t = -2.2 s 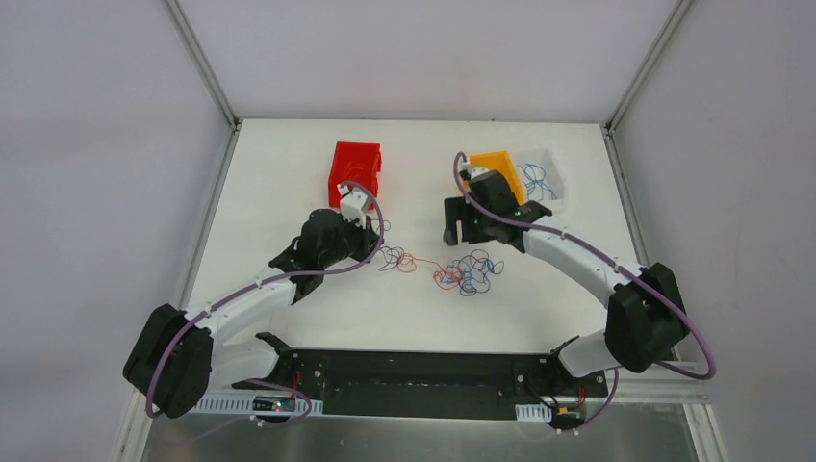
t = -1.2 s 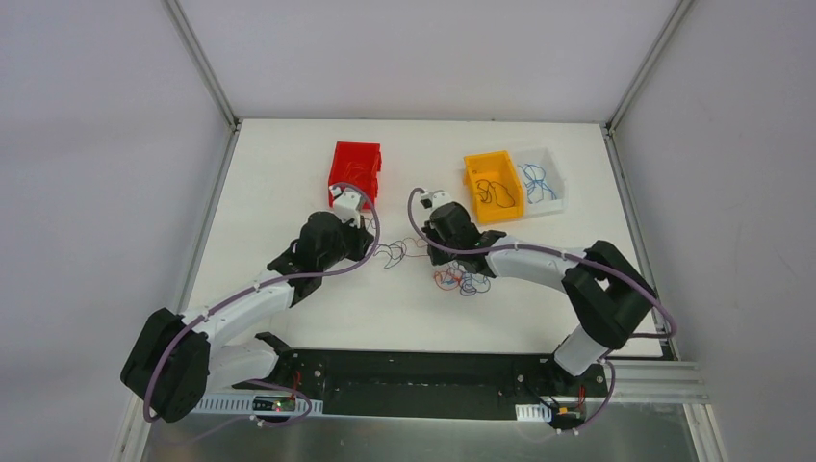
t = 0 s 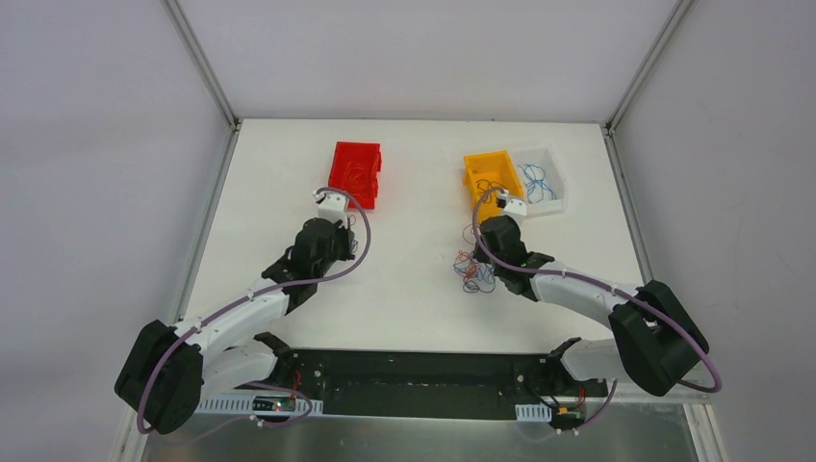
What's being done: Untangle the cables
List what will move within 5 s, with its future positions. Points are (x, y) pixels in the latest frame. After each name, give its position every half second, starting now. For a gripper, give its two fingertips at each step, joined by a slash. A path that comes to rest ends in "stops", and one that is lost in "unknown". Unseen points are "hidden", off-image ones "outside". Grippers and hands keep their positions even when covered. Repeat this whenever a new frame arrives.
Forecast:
black cable: (349, 239) (370, 253) (367, 258) (377, 252) (438, 196) (485, 173) (495, 179) (495, 190) stops
robot's left gripper: (352, 232)/(353, 232) (372, 239)/(376, 241) (359, 247)/(392, 254) (375, 263)/(376, 263) (450, 186)/(451, 187) (499, 164)/(500, 164) (520, 135)/(520, 135) (492, 168)/(502, 167) (464, 164)/(488, 165) (426, 238)/(447, 250) (413, 231)/(434, 248)
robot's right gripper: (478, 242)/(478, 242) (460, 239)/(482, 242) (473, 234)/(497, 240) (493, 230)/(517, 239) (525, 229)/(544, 243) (530, 228)/(549, 243) (531, 228)/(549, 243) (538, 228)/(555, 244) (517, 232)/(541, 248) (510, 251)/(525, 263) (501, 264)/(511, 273)

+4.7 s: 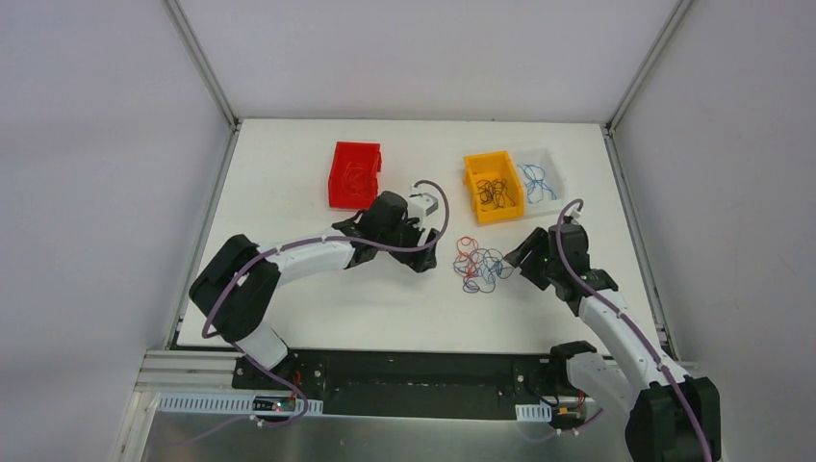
black cable: (479, 272) (470, 270) (437, 269) (427, 266) (443, 263) (453, 262) (456, 259) (468, 235) (452, 236) (411, 241) (408, 241)
orange cable: (467, 255) (461, 256) (436, 267) (426, 274) (436, 273) (443, 271) (440, 266) (404, 236) (373, 234) stops
blue cable: (482, 269) (471, 268) (438, 267) (428, 269) (441, 272) (448, 274) (445, 272) (416, 246) (389, 243) stops
robot's left gripper: (417, 247)/(437, 263) (396, 229)/(419, 245) (381, 219)/(407, 233) (391, 234)/(415, 250) (406, 241)/(426, 260) (425, 244)/(443, 263) (445, 265)/(446, 266) (385, 234)/(385, 234) (352, 227)/(353, 227) (365, 225)/(366, 225) (365, 225)/(365, 225)
robot's right gripper: (506, 257)/(521, 270) (495, 268)/(495, 268) (433, 253)/(433, 253) (447, 241)/(447, 241) (459, 238)/(459, 238) (465, 235)/(465, 235) (480, 229)/(480, 229) (552, 223)/(552, 223) (547, 231)/(547, 231) (448, 267)/(470, 265) (426, 257)/(446, 255)

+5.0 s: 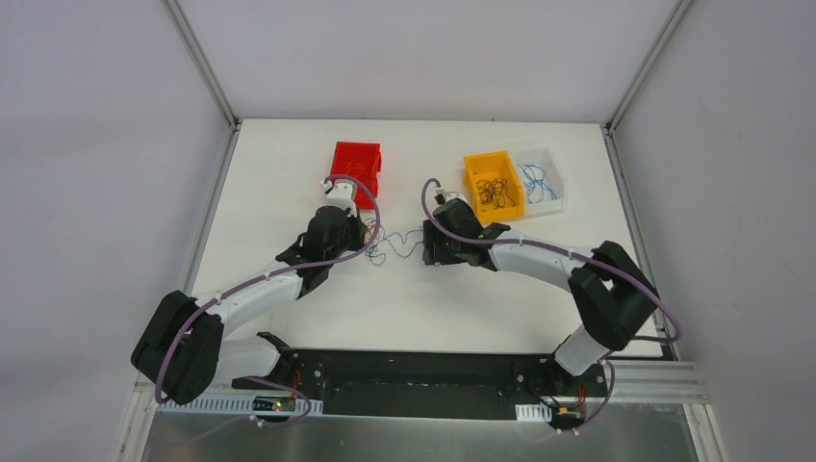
black cable: (408, 241) (435, 240) (553, 243) (523, 246) (492, 244) (484, 252) (473, 257) (467, 256) (465, 255) (460, 257) (455, 258)
orange cable: (371, 234) (360, 229) (347, 227) (348, 228) stops
robot's left gripper: (365, 225)/(365, 225) (354, 224)/(355, 224) (330, 222)/(330, 222) (340, 224)/(340, 224) (344, 223)/(344, 223) stops
robot's right gripper: (425, 257)/(444, 255) (479, 245)/(479, 245) (562, 244)/(562, 244) (505, 245)/(505, 245) (491, 230)/(491, 230) (481, 246)/(481, 246) (466, 235)/(500, 243) (474, 242)/(507, 251) (462, 233)/(492, 245) (443, 254)/(476, 257) (458, 251)/(475, 249)

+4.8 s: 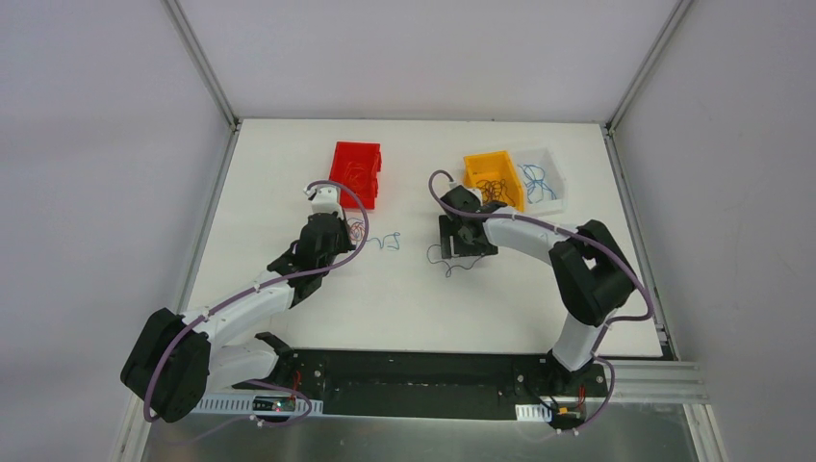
black cable: (456, 259) (453, 257) (472, 219) (491, 179) (485, 181) stops
orange cable: (354, 230) (354, 230) (354, 230) (354, 230) (354, 230) (357, 231) (383, 246) (422, 267) (427, 271) (424, 269) (412, 262)
blue cable: (383, 240) (383, 240) (383, 240) (383, 240) (383, 240) (383, 241) (411, 257) (454, 282) (451, 280) (450, 275) (452, 268)
robot's left gripper: (347, 225)/(348, 225) (347, 225)/(348, 225) (347, 225)/(348, 225) (347, 225)/(348, 225) (347, 225)/(348, 225) (349, 225)/(350, 225) (376, 232)/(376, 232) (397, 233)/(411, 243) (398, 235)/(422, 249) (404, 247)/(427, 258) (409, 255)/(428, 265)
robot's right gripper: (452, 256)/(481, 254) (469, 250)/(469, 250) (477, 207)/(477, 207) (527, 157)/(527, 157) (495, 179)/(495, 179) (486, 188)/(498, 189) (469, 190)/(504, 193) (466, 244)/(498, 249) (465, 259)/(498, 265) (463, 276)/(494, 282) (471, 276)/(471, 276)

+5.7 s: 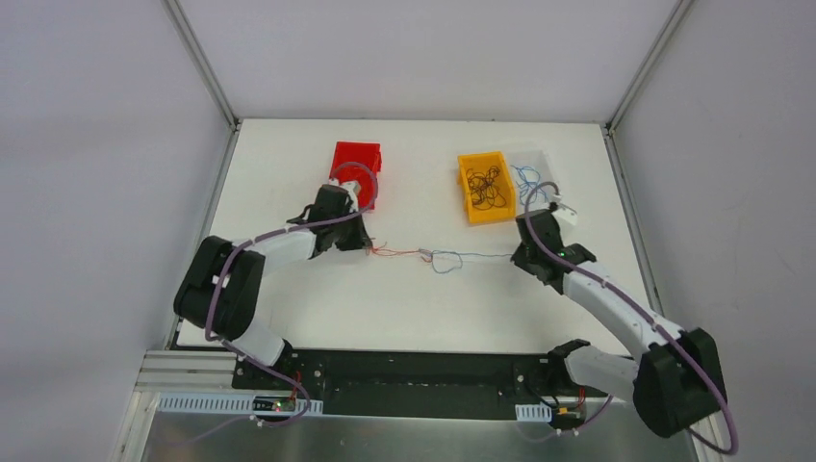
orange cable: (396, 253) (378, 249) (373, 242) (368, 237) (367, 235) (367, 236) (368, 235) (366, 230) (352, 207) (351, 176) (356, 180)
blue cable: (455, 259) (494, 228) (519, 201) (534, 183) stops
robot's left gripper: (373, 243)/(373, 243) (341, 228)/(341, 228) (350, 229)/(350, 229) (350, 227)/(351, 227) (349, 225)/(350, 225) (349, 225)/(350, 225) (349, 224)/(350, 224) (353, 223)/(353, 223) (331, 185)/(331, 184) (346, 164)/(347, 164) (342, 174)/(365, 177)
robot's right gripper: (521, 257)/(521, 257) (541, 255)/(541, 255) (561, 190)/(561, 190) (566, 167)/(566, 167) (531, 188)/(531, 188) (527, 186)/(530, 188) (529, 152)/(558, 173) (493, 223)/(523, 241) (491, 230)/(517, 246) stops

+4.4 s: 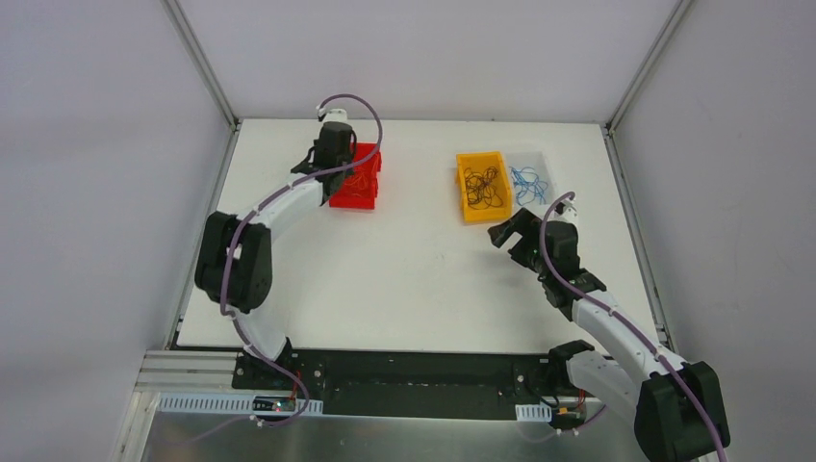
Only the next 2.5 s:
robot's left gripper: (339, 163)/(340, 163) (347, 177)/(360, 179) (322, 172)/(359, 171) (301, 247)/(335, 241) (282, 248)/(318, 239) (276, 243)/(308, 242)
robot's right gripper: (490, 229)/(516, 245) (490, 229)/(515, 246) (492, 218)/(518, 235) (515, 238)/(543, 251) (520, 241)/(553, 251) (539, 224)/(570, 237)

